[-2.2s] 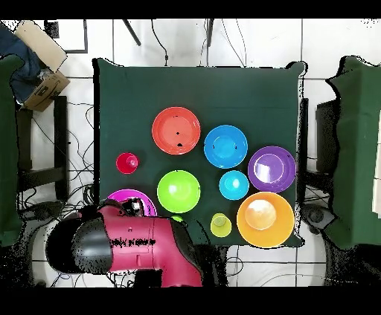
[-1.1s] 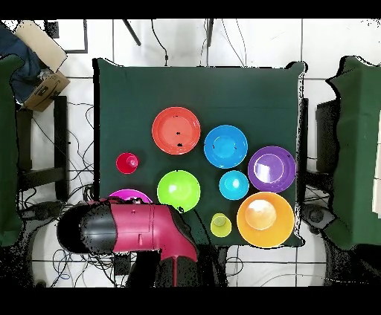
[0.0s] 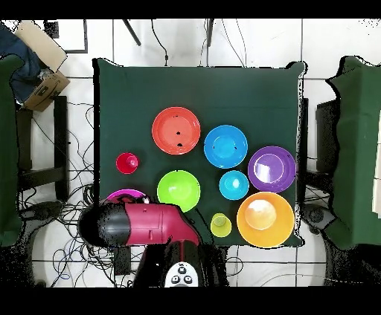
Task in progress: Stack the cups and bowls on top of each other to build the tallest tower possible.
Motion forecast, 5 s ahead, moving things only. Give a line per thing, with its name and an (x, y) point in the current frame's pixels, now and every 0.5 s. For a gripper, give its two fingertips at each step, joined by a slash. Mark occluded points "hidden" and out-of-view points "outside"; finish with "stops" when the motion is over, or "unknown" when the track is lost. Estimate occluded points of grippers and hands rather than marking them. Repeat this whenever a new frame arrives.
gripper: (132, 199)/(145, 198) (150, 200)/(163, 200) (156, 201)/(168, 201) (155, 200)/(168, 199) (154, 200)/(166, 199) (154, 197)/(166, 196) (154, 197)/(166, 196) (154, 198)/(166, 196) (153, 196)/(165, 195) (153, 186)/(165, 184) (151, 179)/(164, 177)

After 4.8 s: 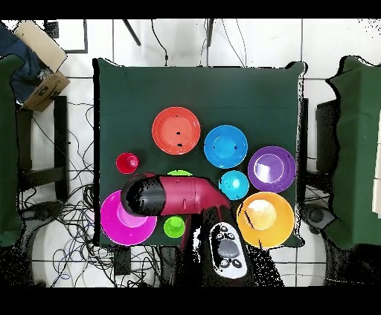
gripper: (151, 181)/(164, 179) (152, 176)/(164, 174) (152, 172)/(165, 171) (158, 173)/(171, 172) (154, 181)/(167, 178) (145, 183)/(158, 179) (140, 176)/(154, 172) (140, 162)/(154, 158) (124, 149)/(138, 146) (115, 136)/(128, 135) (127, 128)/(140, 128)

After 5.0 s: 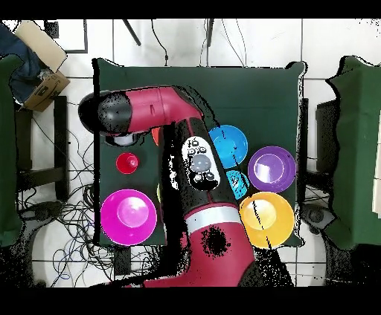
gripper: (127, 128)/(140, 127) (136, 120)/(150, 120) (147, 114)/(160, 114) (162, 108)/(175, 109) (169, 96)/(183, 97) (166, 96)/(180, 96) (163, 99)/(176, 99) (162, 101)/(175, 101) (161, 110)/(174, 110) (158, 126)/(170, 126) (157, 135)/(169, 134)

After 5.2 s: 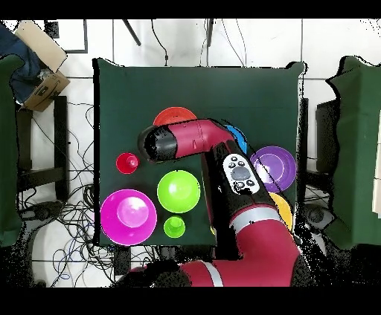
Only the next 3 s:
gripper: (157, 135)/(169, 134) (157, 128)/(169, 126) (158, 129)/(169, 126) (156, 132)/(167, 129) (158, 135)/(169, 131) (163, 135)/(174, 132) (165, 136)/(176, 133)

